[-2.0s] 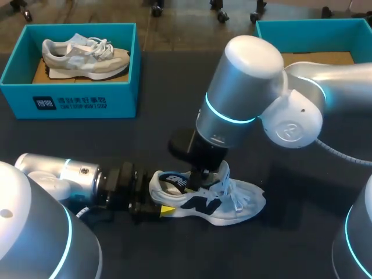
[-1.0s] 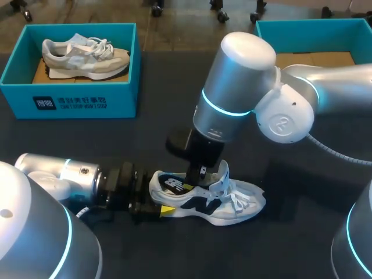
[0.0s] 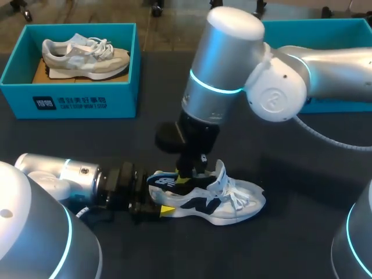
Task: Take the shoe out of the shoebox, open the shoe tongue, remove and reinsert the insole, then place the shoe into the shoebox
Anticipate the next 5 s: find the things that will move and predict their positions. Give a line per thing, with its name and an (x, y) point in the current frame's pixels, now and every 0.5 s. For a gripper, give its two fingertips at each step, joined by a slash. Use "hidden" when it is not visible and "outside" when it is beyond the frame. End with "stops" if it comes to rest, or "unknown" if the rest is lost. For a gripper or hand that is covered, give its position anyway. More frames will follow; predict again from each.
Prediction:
black and blue insole: (196, 191) (188, 189) (188, 189) (188, 189) (188, 189) (185, 187) (179, 178) (175, 165) (179, 141) (168, 111) (180, 100)
robot's right gripper: (180, 183)/(180, 182) (171, 184)/(169, 177) (177, 184)/(174, 175) (183, 188)/(181, 177) (181, 190)/(179, 181) (174, 186)/(174, 185) (170, 181)/(170, 181) (157, 158)/(157, 157) (170, 143)/(170, 142) (156, 107)/(156, 106) (171, 90)/(171, 90)

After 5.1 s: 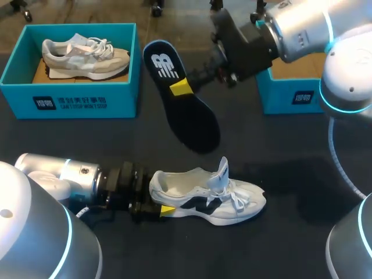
black and blue insole: (183, 99) (200, 86) (218, 73) (235, 60) (257, 65) (264, 73) (263, 81) (257, 81) stops
robot's left gripper: (177, 184)/(175, 208) (177, 184)/(175, 208) (177, 184)/(175, 208) (177, 184)/(175, 208) (177, 184)/(175, 208) (177, 184)/(175, 208) (177, 184)/(175, 208) (177, 184)/(174, 209) (172, 183)/(169, 208) (164, 184)/(160, 209) (157, 181)/(151, 206)
robot's right gripper: (172, 92)/(172, 91) (191, 55)/(191, 55) (209, 54)/(209, 53) (227, 48)/(227, 48) (249, 47)/(249, 46) (263, 61)/(263, 61) (258, 65)/(258, 65) (253, 66)/(252, 66) stops

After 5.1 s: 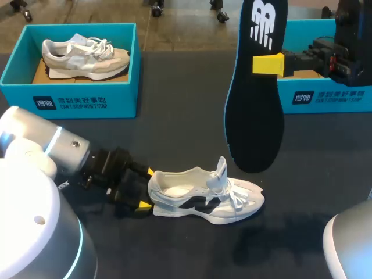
white sneaker with black logo: (206, 196) (206, 196) (206, 196) (206, 196) (206, 196) (206, 196) (206, 196) (206, 196) (206, 196) (201, 195) (195, 194)
robot's left gripper: (156, 181)/(151, 206) (146, 175)/(139, 202) (147, 172)/(143, 199) (147, 170)/(145, 198) (149, 169)/(148, 198) (166, 159)/(164, 188) (183, 152)/(182, 181) (189, 158)/(189, 184) (193, 171)/(193, 182) (194, 177)/(193, 178) (190, 171)/(189, 172)

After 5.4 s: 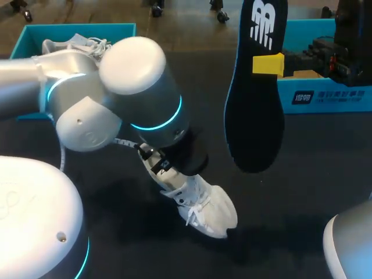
white sneaker with black logo: (191, 192) (175, 193) (170, 193) (178, 192) (187, 192) (192, 195) stops
robot's left gripper: (187, 167)/(186, 168) (180, 161)/(179, 162) (174, 167)/(172, 167) (185, 170)/(183, 170) (196, 174)/(194, 174) (204, 179)/(202, 179) (222, 167)/(199, 170) (218, 131)/(186, 142) (208, 118)/(180, 136) (207, 98)/(188, 122) (208, 83)/(201, 111)

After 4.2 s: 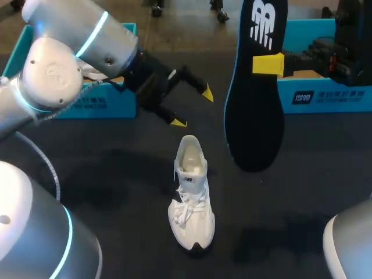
black and blue insole: (256, 81) (256, 81) (268, 78) (270, 68) (273, 57) (266, 54) (255, 59) (243, 71) (230, 80) (224, 81) (223, 81)
robot's left gripper: (211, 101)/(187, 123) (209, 90)/(195, 116) (203, 80)/(200, 108) (200, 78)/(195, 107) (200, 76)/(195, 104) (200, 73)/(196, 100) (201, 75)/(202, 101) (202, 74)/(203, 100) (206, 71)/(206, 98) (213, 71)/(211, 97) (218, 72)/(215, 92)
robot's right gripper: (253, 66)/(252, 65) (253, 66)/(252, 65) (262, 62)/(262, 62) (267, 48)/(266, 49) (268, 36)/(268, 37) (261, 32)/(260, 32) (242, 45)/(242, 46) (239, 48)/(239, 49) (223, 60)/(223, 61) (216, 61)/(216, 62) (216, 62)/(216, 62)

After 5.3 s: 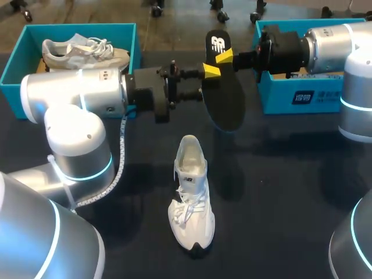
black and blue insole: (223, 81) (223, 81) (224, 80) (223, 82) (211, 94) (199, 97) (193, 90) (187, 83) stops
robot's left gripper: (219, 73)/(217, 89) (219, 76)/(218, 86) (220, 78)/(219, 83) (220, 78)/(220, 80) (206, 91)/(205, 93) (196, 97)/(195, 99) (188, 93)/(188, 95) (183, 85)/(183, 87) (186, 80)/(186, 81) (185, 85)/(186, 86) (186, 78)/(186, 78)
robot's right gripper: (216, 62)/(216, 62) (216, 62)/(216, 62) (216, 62)/(216, 62) (217, 58)/(217, 63) (230, 58)/(227, 81) (236, 61)/(233, 88) stops

